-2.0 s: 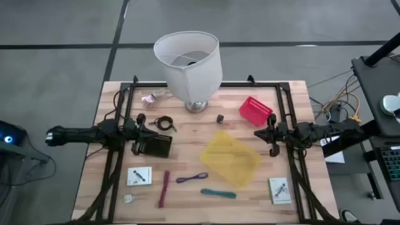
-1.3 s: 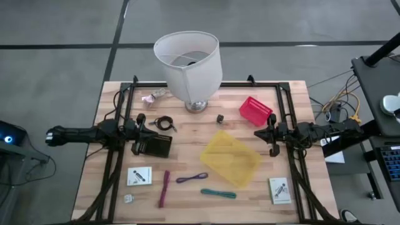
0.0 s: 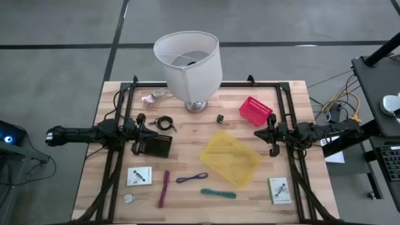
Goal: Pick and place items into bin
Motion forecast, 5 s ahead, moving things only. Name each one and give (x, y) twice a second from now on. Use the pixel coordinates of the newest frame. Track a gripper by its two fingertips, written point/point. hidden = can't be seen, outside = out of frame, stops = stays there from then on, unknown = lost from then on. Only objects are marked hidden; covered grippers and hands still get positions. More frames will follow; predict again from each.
robot's left gripper: (159, 135)/(159, 135) (159, 135)/(159, 135) (159, 135)/(159, 135) (159, 135)/(159, 135) (152, 123)/(152, 123) (155, 118)/(154, 122) (148, 110)/(145, 115) stops
robot's right gripper: (253, 133)/(253, 133) (253, 133)/(253, 133) (253, 133)/(253, 133) (253, 133)/(253, 133) (255, 124)/(255, 123) (260, 119)/(259, 116) (250, 124)/(250, 118) (234, 127)/(237, 120) (229, 121)/(233, 115) (224, 123)/(227, 117) (220, 121)/(226, 112)

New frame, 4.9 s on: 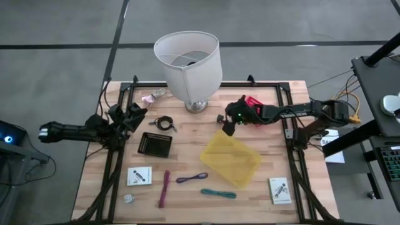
small black adapter: (220, 119) hidden hidden hidden hidden hidden hidden hidden (226, 112) hidden hidden
robot's right gripper: (221, 121)/(226, 113) (217, 122)/(223, 112) (214, 121)/(219, 113) (216, 120)/(221, 113) (217, 123)/(221, 117) (219, 122)/(222, 116) (220, 119)/(222, 116) (222, 117)/(224, 113) (227, 113)/(230, 110) (237, 112)/(239, 108) (244, 114)/(247, 110)

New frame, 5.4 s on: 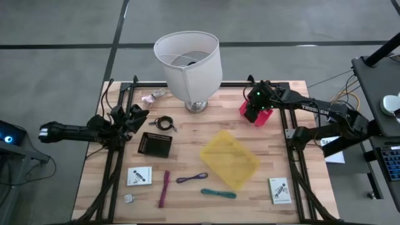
robot's left gripper: (151, 111)/(148, 117) (151, 112)/(149, 117) (151, 112)/(149, 117) (151, 112)/(149, 117) (151, 112)/(149, 117) (154, 116)/(152, 122) (160, 121)/(157, 127) (165, 135)/(162, 136) (174, 143)/(172, 146) (164, 156)/(165, 161) (143, 180)/(144, 186)
robot's right gripper: (247, 108)/(250, 105) (248, 109)/(251, 105) (247, 110)/(250, 107) (246, 111)/(250, 106) (238, 113)/(241, 110) (229, 121)/(230, 117) (227, 127)/(229, 123) (227, 126)/(229, 122) stops

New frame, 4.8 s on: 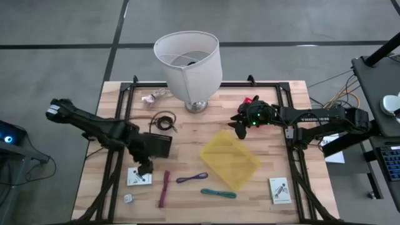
white and blue charger: (129, 198) hidden hidden hidden hidden hidden hidden hidden hidden (190, 163) (201, 151)
robot's left gripper: (151, 168)/(152, 175) (132, 191)/(133, 199) (128, 196)/(129, 207) (129, 192)/(131, 206) (128, 197)/(129, 210) (128, 199)/(129, 209) (130, 205)/(130, 210) (135, 213)/(135, 219) (174, 190)/(175, 195) (196, 159)/(197, 163) (206, 147)/(206, 151)
robot's right gripper: (228, 124)/(230, 120) (228, 125)/(230, 120) (228, 125)/(230, 120) (229, 127)/(231, 122) (229, 127)/(231, 122) (229, 127)/(231, 122) (229, 127)/(231, 122) (229, 127)/(231, 122) (225, 127)/(226, 123) (226, 144)/(223, 137) (220, 137)/(219, 128)

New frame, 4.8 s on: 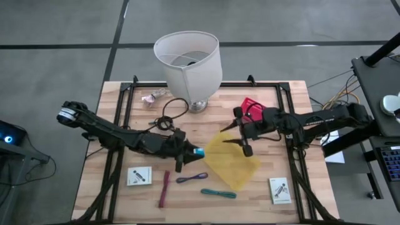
white and blue charger: (199, 152) (203, 149) (205, 143) (205, 143) (205, 144) (205, 144) (208, 146) (223, 135) (236, 122) (248, 109) (251, 105)
robot's left gripper: (203, 149)/(203, 154) (208, 147)/(207, 151) (209, 140)/(209, 144) (209, 140)/(209, 144) (209, 141)/(209, 145) (209, 142)/(209, 145) (209, 141)/(209, 146) (209, 142)/(209, 148) (208, 145)/(208, 151) stops
robot's right gripper: (221, 141)/(219, 132) (222, 144)/(219, 132) (221, 149)/(217, 136) (212, 150)/(209, 137) (206, 151)/(201, 140) (206, 150)/(203, 142) (208, 150)/(205, 144) (224, 140)/(222, 134) (243, 115)/(244, 110) (251, 108)/(254, 103) (250, 109)/(253, 104)

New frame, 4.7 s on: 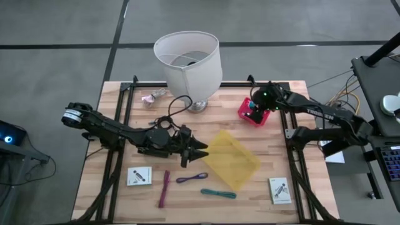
magenta bundled cable: (164, 189) (164, 189) (164, 189) (164, 189) (164, 189) (165, 189) (166, 190) (173, 187) (197, 164) (205, 145) (205, 140)
robot's left gripper: (208, 146)/(208, 152) (208, 150)/(207, 156) (186, 175)/(190, 178) (165, 179)/(172, 180) (166, 181)/(173, 183) (166, 182)/(172, 184) (168, 185)/(168, 185) (181, 184)/(182, 185) (201, 152)/(201, 152) (204, 136)/(204, 136) (204, 130)/(205, 130)
robot's right gripper: (251, 109)/(253, 104) (250, 109)/(254, 103) (247, 112)/(251, 108) (245, 111)/(249, 106) (244, 110)/(248, 106) (244, 110)/(248, 106) (244, 110)/(248, 106) (243, 112)/(246, 108) (233, 130)/(232, 126) (227, 140)/(224, 133) (218, 142)/(214, 131)

